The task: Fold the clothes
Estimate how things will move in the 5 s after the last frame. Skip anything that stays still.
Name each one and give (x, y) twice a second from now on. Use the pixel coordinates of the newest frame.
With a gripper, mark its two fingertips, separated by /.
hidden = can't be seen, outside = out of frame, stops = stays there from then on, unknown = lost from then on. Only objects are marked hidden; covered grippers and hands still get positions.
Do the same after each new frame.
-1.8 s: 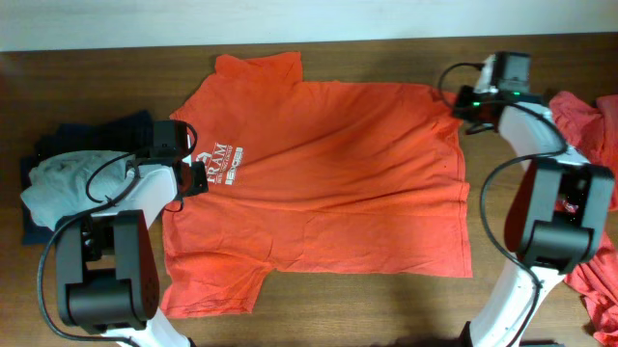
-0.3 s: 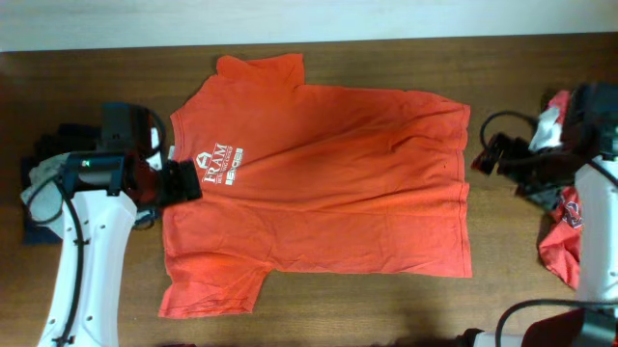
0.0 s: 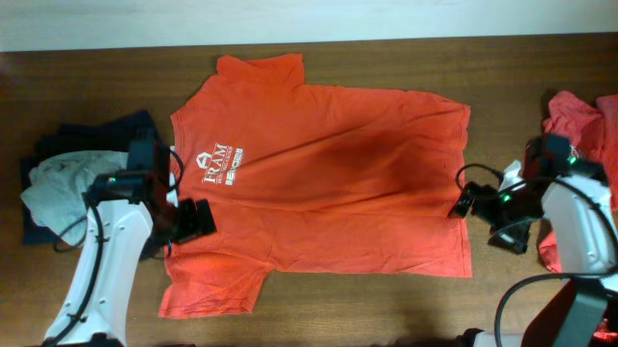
orange T-shirt: (310, 183) (310, 183) (310, 183) (310, 183) (310, 183) (310, 183) (310, 185) (311, 185) (313, 163) (315, 150) (316, 148)
robot's left gripper: (161, 248)/(207, 230) (163, 297)/(206, 270) (160, 296)/(199, 266) (195, 287)/(200, 282) (198, 278)/(198, 278) (196, 277)/(196, 276) (196, 276)/(196, 276) (196, 278)/(196, 278) (185, 222)/(185, 221) (206, 163)/(206, 163) (178, 175)/(216, 160)
robot's right gripper: (449, 217)/(487, 243) (434, 250)/(471, 275) (434, 250)/(471, 275) (434, 249)/(471, 273) (451, 254)/(452, 255) (432, 251)/(459, 270) (443, 268)/(444, 268) (455, 264)/(455, 264) (457, 229)/(458, 229) (449, 177)/(450, 177) (432, 168)/(449, 185)

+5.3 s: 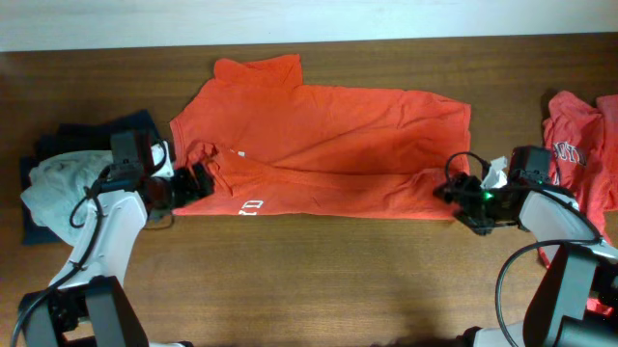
orange T-shirt: (316, 148) (316, 148) (316, 148) (319, 167) (320, 173) stops
robot's left gripper: (173, 200)/(211, 181) (181, 221)/(215, 201) (194, 211)/(199, 209) (201, 244)/(201, 244) (184, 248)/(207, 237) (203, 198)/(223, 199) (224, 211)/(242, 219) (241, 224)/(248, 229) (243, 206)/(243, 206) (239, 166)/(257, 180) (221, 184)/(252, 199)
robot's right gripper: (434, 193)/(455, 214) (444, 207)/(462, 224) (454, 211)/(454, 212) (466, 231)/(466, 231) (462, 221)/(492, 245) (464, 198)/(498, 226) stops

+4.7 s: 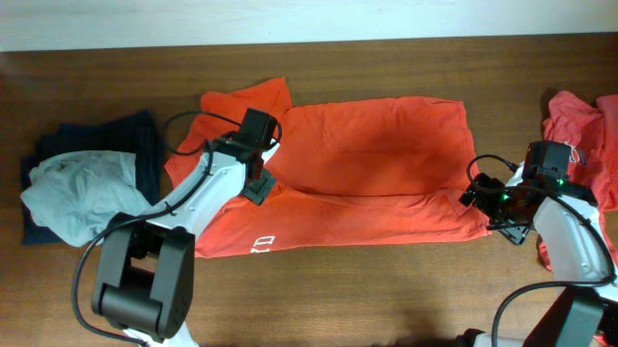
robot's left gripper: (221, 160)/(256, 186) (225, 195)/(249, 206) (222, 189)/(228, 193) (210, 140)/(228, 148) (226, 169)/(248, 179) (231, 183)/(248, 188) (224, 183)/(224, 183) (179, 130)/(210, 138) (211, 171)/(231, 177) (222, 193)/(240, 197) (223, 191)/(241, 195)
robot's right gripper: (462, 198)/(496, 225) (462, 198)/(496, 225) (462, 198)/(496, 225) (462, 198)/(496, 225) (461, 198)/(495, 225) (461, 197)/(495, 225) (461, 197)/(495, 225) (461, 197)/(495, 225) (462, 186)/(476, 195) (436, 199)/(460, 216) (433, 198)/(444, 208)

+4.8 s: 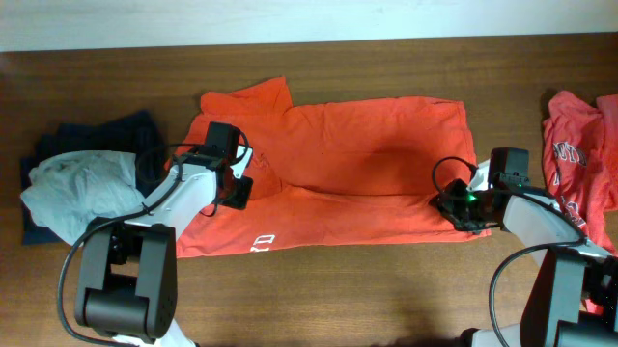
robot's left gripper: (223, 191)/(241, 195) (223, 190)/(241, 194) (223, 190)/(241, 195) (223, 188)/(241, 193) (223, 188)/(241, 193) (223, 188)/(241, 193) (217, 188)/(248, 196) (193, 77)/(245, 90) (196, 91)/(233, 94) (210, 85)/(234, 88) (222, 96)/(222, 96)
robot's right gripper: (430, 202)/(441, 212) (453, 183)/(463, 193) (443, 179)/(458, 191) (452, 191)/(467, 199) (452, 198)/(458, 200) (463, 169)/(466, 170) (450, 173)/(484, 185) (459, 119)/(495, 131) (452, 130)/(486, 144) (451, 136)/(485, 150) (451, 143)/(482, 156)

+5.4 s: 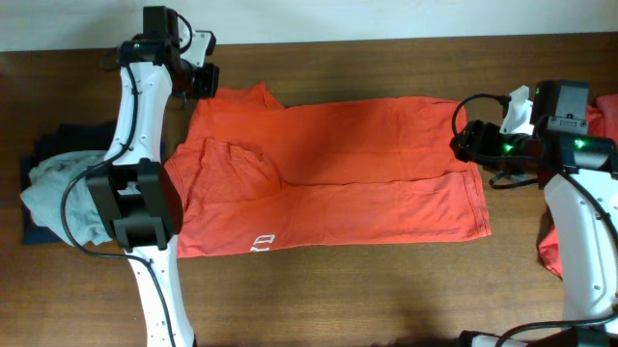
orange T-shirt: (321, 173) (324, 177) (327, 180) stops
robot's left gripper: (216, 88)/(216, 88) (222, 146)/(222, 146) (212, 157)/(215, 157) (213, 150)/(217, 150) (216, 145)/(221, 145) (216, 143)/(221, 143) (216, 144)/(221, 144) (213, 142)/(222, 142) (213, 134)/(231, 135) (225, 141)/(228, 141) (212, 122)/(224, 123)
robot's right gripper: (451, 143)/(482, 156) (451, 143)/(482, 156) (451, 142)/(482, 156) (447, 94)/(476, 101) (441, 102)/(463, 107) (450, 114)/(451, 114) (470, 116)/(470, 116) (471, 128)/(473, 129) stops

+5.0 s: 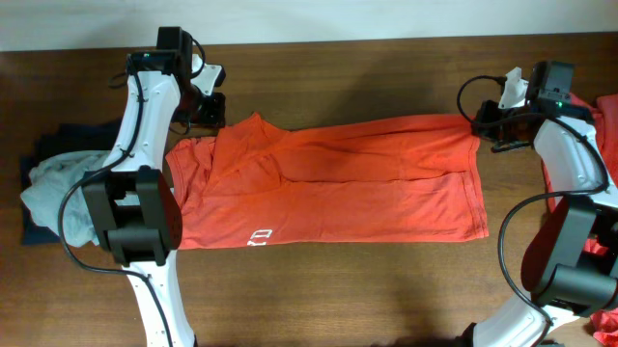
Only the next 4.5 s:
robot's left gripper: (212, 122)/(224, 123) (210, 120)/(230, 122) (223, 130)/(229, 131) (222, 132)/(223, 132) (219, 155)/(220, 155) stops
robot's right gripper: (472, 124)/(474, 125) (472, 124)/(474, 125) (472, 124)/(474, 125) (472, 124)/(474, 125) (476, 125)/(480, 127) (467, 122)/(491, 127) (454, 124)/(474, 128) (458, 131)/(464, 132) (467, 137)/(471, 138) (471, 128)/(472, 128)

